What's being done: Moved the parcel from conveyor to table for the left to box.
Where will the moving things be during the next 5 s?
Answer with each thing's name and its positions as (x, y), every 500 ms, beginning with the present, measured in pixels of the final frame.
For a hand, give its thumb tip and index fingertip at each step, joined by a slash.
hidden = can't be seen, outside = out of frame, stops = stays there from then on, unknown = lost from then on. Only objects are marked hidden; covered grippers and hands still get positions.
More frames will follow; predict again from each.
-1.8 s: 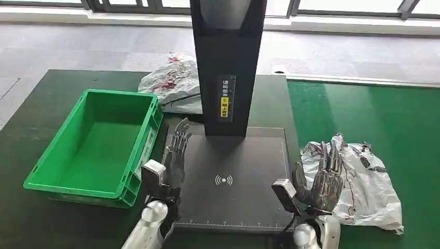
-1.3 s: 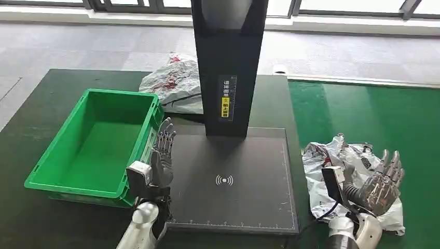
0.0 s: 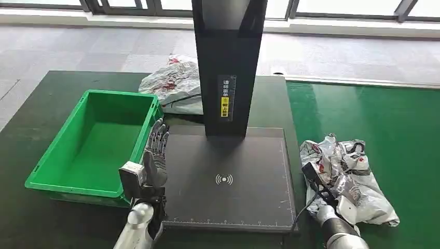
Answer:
torn white printed parcel bag: (347, 182) (344, 180) (342, 180) (335, 162) (321, 126) (280, 135) (247, 143) (241, 145) (238, 146) (236, 148) (238, 150)
white stained parcel bag: hidden hidden hidden hidden hidden (437, 176) (436, 176) (435, 179) (434, 183) (433, 187) (432, 191)
right robot hand: (331, 184)/(342, 174) (329, 181)/(341, 171) (327, 179)/(340, 169) (323, 168)/(338, 159) (313, 146)/(335, 140) (281, 151)/(297, 139) (255, 155)/(266, 137) (251, 154)/(262, 134) (250, 152)/(260, 129) (250, 151)/(260, 125) (249, 151)/(265, 122)

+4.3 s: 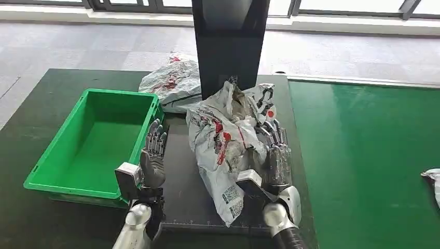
torn white printed parcel bag: (236, 147) (237, 149) (239, 152) (240, 160) (241, 167) (241, 172) (241, 172) (241, 172) (240, 174) (238, 178) (188, 129)
white stained parcel bag: (434, 186) (432, 189) (431, 193) (429, 195) (427, 198) (426, 199) (424, 201) (423, 203) (422, 203) stops
left robot hand: (144, 152)/(158, 120) (144, 152)/(158, 120) (144, 153)/(158, 120) (146, 154)/(160, 122) (143, 152)/(152, 120) (136, 149)/(137, 115) (217, 169)/(198, 117) (261, 193)/(275, 150) (258, 197)/(272, 163) (254, 195)/(261, 175) (199, 143)/(193, 126)
right robot hand: (250, 151)/(258, 127) (250, 151)/(263, 123) (249, 151)/(268, 120) (253, 151)/(270, 120) (259, 151)/(277, 120) (266, 153)/(289, 120) (317, 143)/(370, 117) (330, 138)/(390, 121) (339, 138)/(395, 124) (343, 141)/(400, 127) (346, 145)/(404, 132)

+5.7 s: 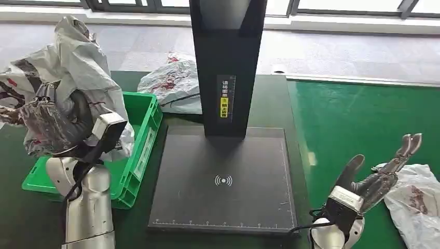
torn white printed parcel bag: (67, 94) (80, 123) (89, 134) (96, 138) (102, 142) stops
white stained parcel bag: (415, 204) (412, 205) (408, 205) (405, 205) (402, 206) (399, 206) (395, 206) (392, 206) (389, 205) (383, 199) (374, 190)
left robot hand: (77, 93)/(57, 83) (96, 107)/(75, 92) (105, 113)/(78, 92) (83, 110)/(42, 91) (61, 107)/(7, 89) (56, 145)/(21, 115) (73, 122)/(46, 98) (88, 119)/(53, 98) (89, 120)/(59, 101) (86, 120)/(57, 103) (83, 122)/(53, 104)
right robot hand: (361, 155)/(408, 135) (363, 156)/(409, 135) (357, 152)/(408, 135) (345, 149)/(395, 134) (333, 147)/(382, 133) (335, 176)/(367, 147) (357, 215)/(396, 181) (359, 226)/(393, 197) (362, 238)/(396, 215) (361, 233)/(392, 213) (357, 221)/(382, 203)

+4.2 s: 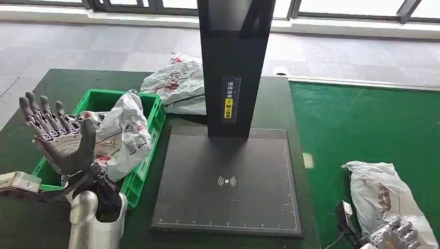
white stained parcel bag: (388, 205) (379, 196) (371, 186) (337, 151) (301, 143) (274, 163) (247, 183) stops
left robot hand: (87, 120)/(59, 102) (84, 121)/(55, 104) (82, 122)/(52, 105) (85, 122)/(54, 106) (94, 122)/(64, 105) (104, 121)/(76, 104) (114, 120)/(87, 102) (120, 116)/(94, 99) (181, 134)/(160, 98) (233, 171)/(234, 123) (244, 205)/(270, 161)
right robot hand: (363, 239)/(398, 218) (359, 228)/(388, 209) (355, 217)/(377, 200) (335, 182)/(355, 168) (300, 165)/(317, 152) (261, 171)/(273, 157) (221, 177)/(230, 162) (225, 167)/(238, 136) (277, 153)/(310, 124) (342, 146)/(394, 135) (387, 150)/(439, 164)

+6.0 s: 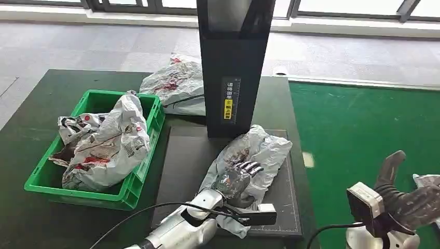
white stained parcel bag: (245, 177) (217, 154) (189, 131) (158, 119) (122, 123) (106, 130) (103, 138) (101, 146) (110, 147) stops
white parcel bag with red logo: (430, 199) (429, 201) (427, 202) (425, 204) (424, 205) (422, 206) (420, 207) (418, 208) (416, 209) (414, 210) (412, 210)
left robot hand: (253, 199)/(262, 169) (221, 170)/(227, 144) (188, 141)/(192, 120) (156, 123)/(155, 107) (124, 123)/(113, 111) (99, 123)/(76, 119) (79, 124)/(42, 131) (58, 126)/(7, 143) (1, 163)/(0, 169) (1, 172)/(0, 158) (70, 148)/(32, 124)
right robot hand: (401, 152)/(439, 180) (401, 153)/(439, 180) (400, 154)/(439, 179) (399, 154)/(439, 178) (398, 154)/(439, 176) (393, 155)/(438, 169) (387, 155)/(437, 157) (380, 156)/(435, 146) (376, 166)/(417, 148) (379, 177)/(414, 156) (371, 224)/(410, 203)

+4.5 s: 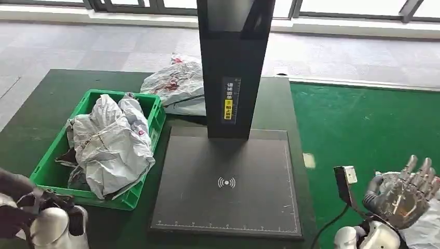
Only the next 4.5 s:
torn white printed parcel bag: (106, 145) (106, 145) (106, 145) (106, 145) (106, 145) (97, 149) (76, 160) (88, 154) (90, 153) (92, 152)
white stained parcel bag: (110, 147) (110, 147) (110, 147) (110, 147) (110, 147) (101, 149) (75, 160) (90, 153) (93, 152) (95, 152)
white parcel bag with red logo: (414, 210) (412, 210) (410, 210) (408, 210) (404, 212) (368, 205) (326, 191) (333, 197) stops
left robot hand: (1, 172)/(0, 158) (70, 148)/(32, 124) (97, 141)/(51, 119) (104, 141)/(59, 121) (110, 141)/(68, 122) (113, 139)/(73, 120) (115, 130)/(76, 109) (123, 125)/(85, 106) (123, 128)/(84, 110) (123, 131)/(83, 114)
right robot hand: (379, 177)/(414, 156) (371, 224)/(410, 203) (368, 228)/(404, 215) (369, 222)/(403, 221) (368, 221)/(393, 220) (318, 193)/(336, 187) (267, 171)/(286, 166) (244, 151)/(256, 145) (281, 149)/(296, 137) (317, 148)/(335, 128)

